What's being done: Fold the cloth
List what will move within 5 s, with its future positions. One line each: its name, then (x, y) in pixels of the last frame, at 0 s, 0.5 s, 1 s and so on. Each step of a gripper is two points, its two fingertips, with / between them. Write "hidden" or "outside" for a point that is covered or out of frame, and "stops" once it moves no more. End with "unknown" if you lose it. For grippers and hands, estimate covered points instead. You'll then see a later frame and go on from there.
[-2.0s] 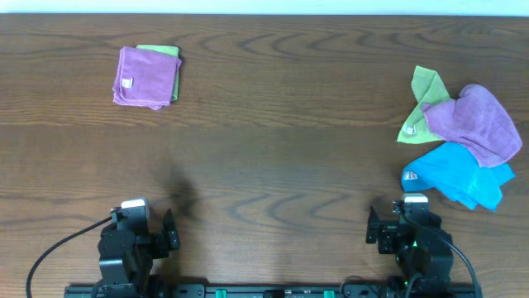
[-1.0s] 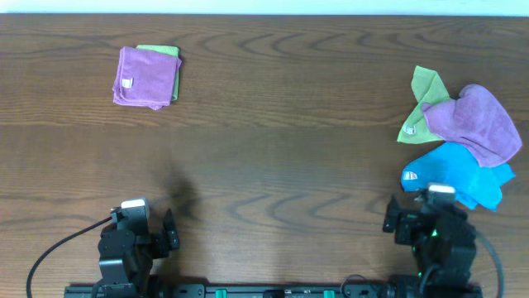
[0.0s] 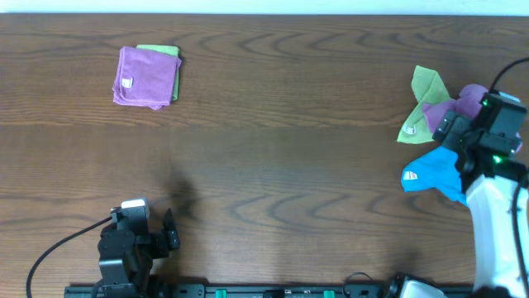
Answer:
purple cloth: (477, 123) (475, 120) (472, 116) (422, 122) (325, 125) (271, 127) (312, 118) stops
robot's right gripper: (451, 121)/(496, 140) (426, 127)/(458, 138) (445, 123)/(445, 123) (428, 95)/(428, 95) (303, 97)/(303, 97) (321, 88)/(321, 88) (361, 80)/(387, 83) (319, 125)/(336, 126) (312, 136)/(329, 139) (311, 137)/(326, 133) (304, 143)/(317, 137)

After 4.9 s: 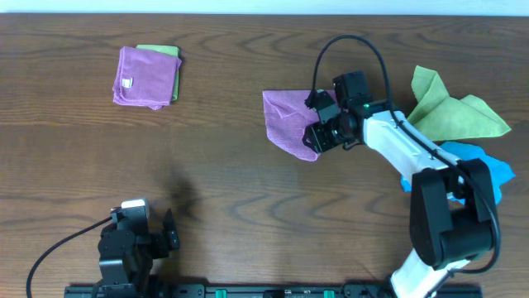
purple cloth: (312, 118) (318, 129) (324, 141) (329, 150) (329, 150) (329, 150) (329, 148) (329, 142) stops
robot's left gripper: (128, 216)/(169, 212) (128, 216)/(169, 212) (128, 216)/(169, 212) (128, 216)/(169, 212) (130, 214)/(171, 209) (146, 207)/(184, 206) (158, 210)/(194, 209) (161, 211)/(197, 210) (168, 204)/(199, 200) (181, 172)/(213, 163) (231, 133)/(261, 129)
robot's right gripper: (304, 142)/(317, 136) (320, 139)/(320, 139) (358, 156)/(358, 156) (370, 181)/(395, 177) (321, 146)/(341, 138) (305, 138)/(321, 129) (314, 133)/(315, 133) (321, 86)/(322, 85) (342, 92)/(364, 88) (338, 107)/(366, 106) (340, 138)/(366, 138)

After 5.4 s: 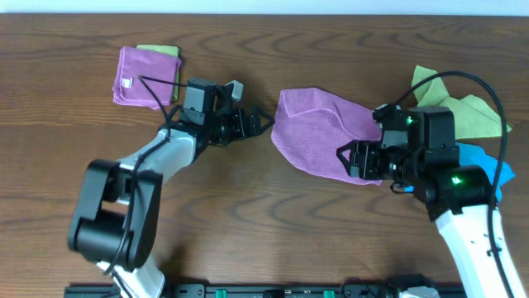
purple cloth: (329, 138) (329, 138) (329, 138) (329, 138) (329, 138) (332, 138) (329, 140) (327, 142) (327, 142) (321, 147) (316, 151)
robot's left gripper: (252, 127)/(275, 121) (270, 137)/(292, 130) (267, 132)/(291, 126) (268, 133)/(293, 127) (273, 129)/(298, 122) (294, 130)/(295, 129) (280, 146)/(281, 146) (276, 164)/(285, 160) (288, 170)/(288, 170) (272, 173)/(273, 173) (270, 179)/(270, 179)
robot's right gripper: (338, 152)/(363, 152) (337, 153)/(363, 154) (337, 154)/(364, 154) (337, 152)/(364, 152) (337, 151)/(364, 151) (337, 153)/(364, 153) (338, 183)/(364, 188) (337, 182)/(364, 187) (341, 181)/(370, 187) (353, 189)/(379, 201) (353, 178)/(371, 190)

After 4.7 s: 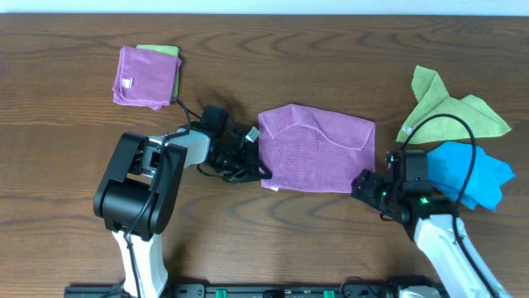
purple cloth: (317, 151) (315, 151) (309, 123) (304, 89) (301, 105) (297, 138) (297, 154) (297, 161) stops
robot's left gripper: (271, 177)/(271, 177) (271, 179)/(271, 179) (257, 120)/(257, 120) (254, 63)/(254, 63) (244, 108)/(245, 108) (246, 175)/(246, 175) (242, 197)/(242, 197) (240, 198)/(241, 198) (243, 192)/(244, 192) stops
robot's right gripper: (354, 182)/(377, 194) (361, 180)/(362, 181) (366, 118)/(366, 118) (368, 64)/(368, 64) (360, 114)/(360, 114) (351, 165)/(351, 165) (354, 186)/(358, 186) (333, 153)/(350, 155) (264, 138)/(276, 140) (259, 141)/(271, 144) (257, 139)/(269, 142)

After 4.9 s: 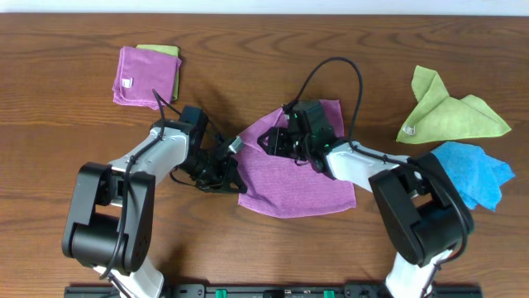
purple cloth: (297, 161) (297, 161) (297, 161) (297, 161) (297, 161) (295, 159) (293, 158) (293, 156) (287, 155) (283, 151) (283, 150)
robot's right gripper: (258, 141)/(270, 144) (253, 139)/(262, 141) (256, 132)/(256, 132) (246, 118)/(256, 119) (265, 124)/(280, 128) (256, 131)/(268, 134) (257, 130)/(265, 132) (254, 121)/(254, 121) (242, 109)/(242, 109) (239, 89)/(246, 89) (290, 82)/(308, 89)

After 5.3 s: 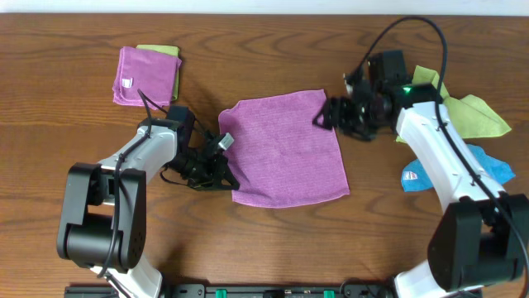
purple cloth: (283, 150) (283, 150) (283, 150) (283, 155) (284, 148) (281, 137) (280, 132) stops
robot's left gripper: (238, 188)/(238, 188) (237, 188)/(237, 188) (237, 188)/(237, 188) (238, 191)/(238, 191) (234, 176)/(234, 176) (227, 150)/(228, 150) (225, 135)/(225, 135) (224, 130)/(224, 130) (208, 130)/(238, 128) (229, 117)/(229, 117) (249, 133)/(250, 133)
robot's right gripper: (314, 120)/(338, 129) (330, 174)/(355, 182) (330, 177)/(346, 186) (335, 189)/(335, 189) (340, 172)/(340, 172) (333, 131)/(333, 131) (328, 117)/(328, 117) (325, 111)/(325, 111) (319, 105)/(335, 109) (321, 96)/(342, 105) (323, 109)/(345, 121)

